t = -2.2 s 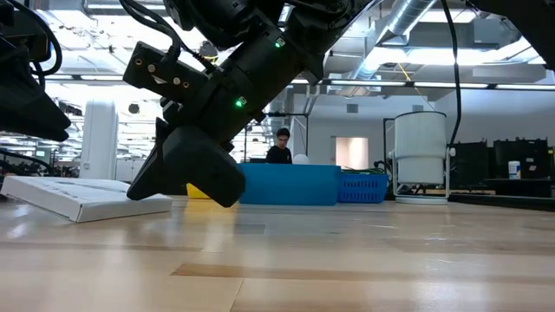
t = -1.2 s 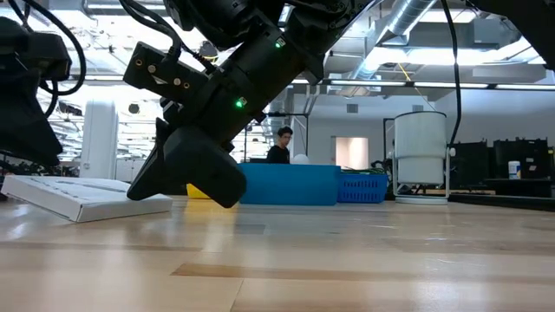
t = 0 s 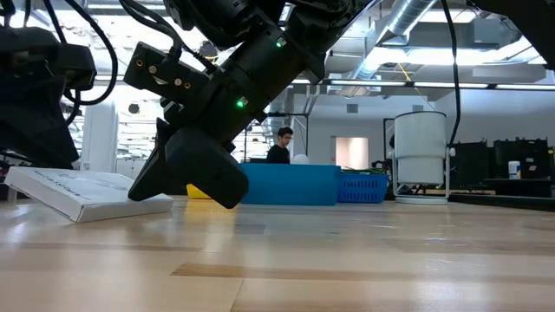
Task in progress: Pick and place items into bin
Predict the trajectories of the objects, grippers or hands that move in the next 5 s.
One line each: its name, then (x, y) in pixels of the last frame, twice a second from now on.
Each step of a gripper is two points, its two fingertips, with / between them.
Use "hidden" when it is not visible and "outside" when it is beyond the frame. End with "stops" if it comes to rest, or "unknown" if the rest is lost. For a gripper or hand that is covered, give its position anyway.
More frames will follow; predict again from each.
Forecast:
white card reader box: (88, 194) (88, 194) (88, 194) (88, 200) (88, 198) (92, 169) (88, 168) (106, 173) (173, 151) (199, 107) (208, 131)
robot's left gripper: (70, 172)/(74, 161) (67, 178)/(71, 167) (75, 179)/(79, 167) (75, 199)/(79, 183) (84, 189)/(86, 171) (96, 158)/(96, 136) (91, 161)/(91, 146) (107, 167)/(107, 165) (175, 139)/(176, 137) (194, 101)/(196, 100) (206, 125)/(208, 123)
robot's right gripper: (132, 201)/(132, 201) (132, 201)/(132, 201) (132, 201)/(132, 201) (132, 202)/(132, 202) (130, 202)/(130, 202) (133, 211)/(133, 211) (123, 242)/(123, 242) (143, 216)/(143, 216) (242, 171)/(242, 171) (274, 176)/(274, 176) (288, 180)/(288, 180)

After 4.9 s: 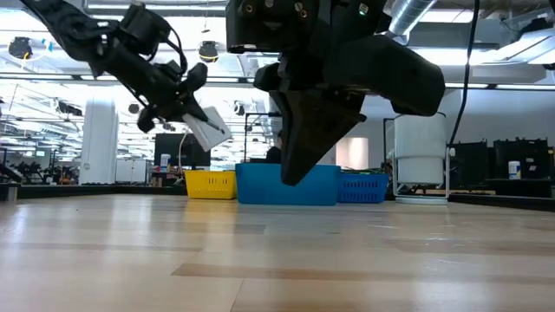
white card reader box: (206, 128) (213, 141) (219, 152) (220, 156) hidden hidden hidden hidden hidden hidden hidden
robot's left gripper: (203, 122)/(205, 121) (223, 136)/(225, 135) (215, 145)/(218, 144) (217, 146)/(222, 144) (217, 146)/(227, 142) (224, 85)/(232, 81) (181, 22)/(183, 14) (151, 61)/(151, 53) (147, 77)/(146, 71) (147, 76)/(146, 68) (145, 93)/(144, 89)
robot's right gripper: (288, 180)/(288, 180) (297, 181)/(297, 181) (323, 183)/(323, 183) (325, 183)/(325, 183) (321, 177)/(321, 177) (309, 133)/(309, 133) (328, 12)/(328, 12) (407, 24)/(407, 24) (431, 45)/(431, 45) (429, 75)/(429, 75) (431, 83)/(431, 83)

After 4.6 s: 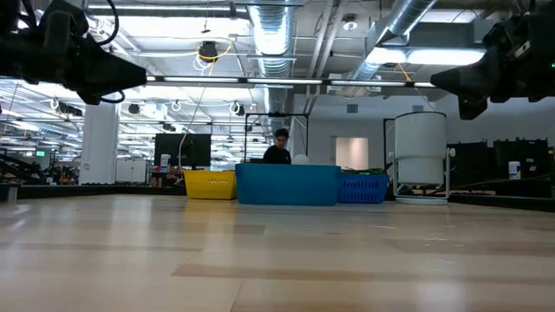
robot's left gripper: (147, 79)/(146, 73) (145, 93)/(144, 89) (142, 79)/(141, 73) stops

